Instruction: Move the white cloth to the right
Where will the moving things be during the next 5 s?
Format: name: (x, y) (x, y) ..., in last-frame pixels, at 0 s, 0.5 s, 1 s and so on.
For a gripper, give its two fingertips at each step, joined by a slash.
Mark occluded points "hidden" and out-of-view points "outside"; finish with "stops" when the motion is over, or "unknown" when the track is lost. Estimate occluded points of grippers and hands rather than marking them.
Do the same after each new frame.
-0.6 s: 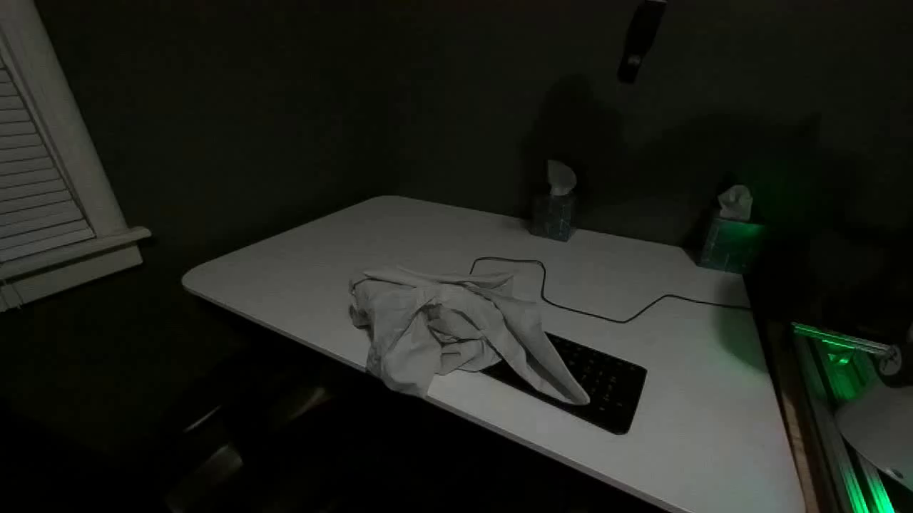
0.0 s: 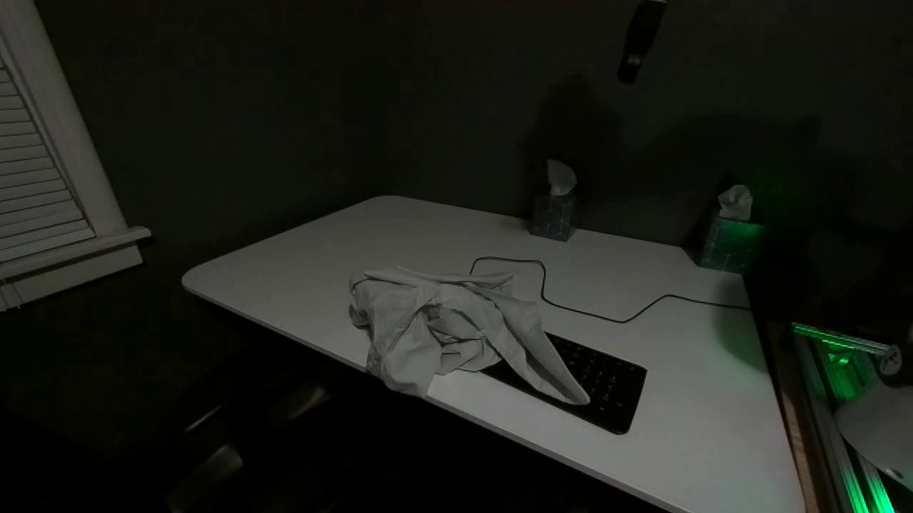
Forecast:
gripper: (623, 78)/(626, 84) (603, 108)/(610, 110) (548, 166)/(559, 177) (519, 201)/(534, 216) (510, 219)/(526, 236) (503, 226)/(521, 243) (504, 268)/(530, 283) (506, 288)/(528, 299) (496, 292)/(509, 298) (492, 296)/(508, 304) (490, 297)/(491, 298)

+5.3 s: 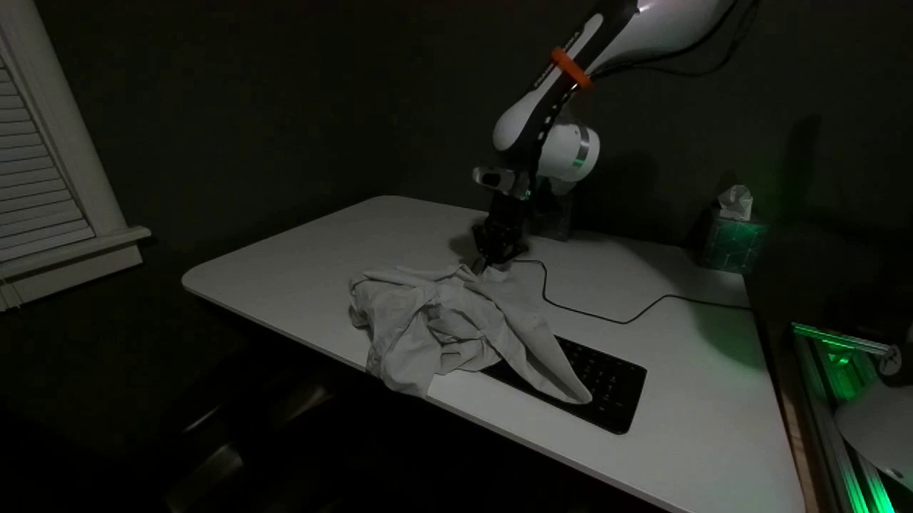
white cloth: (455, 323) (462, 303) (468, 259) (468, 250) (516, 236) (568, 221) (598, 224) (576, 254) stops
gripper: (487, 279)/(488, 279) (478, 209)/(478, 210) (495, 123)/(496, 124) (506, 106)/(506, 107) (556, 100)/(557, 101) (636, 78)/(637, 79) (641, 73)/(645, 78) (610, 101)/(631, 119) (618, 125)/(653, 137) (637, 96)/(674, 92) (636, 81)/(671, 72)

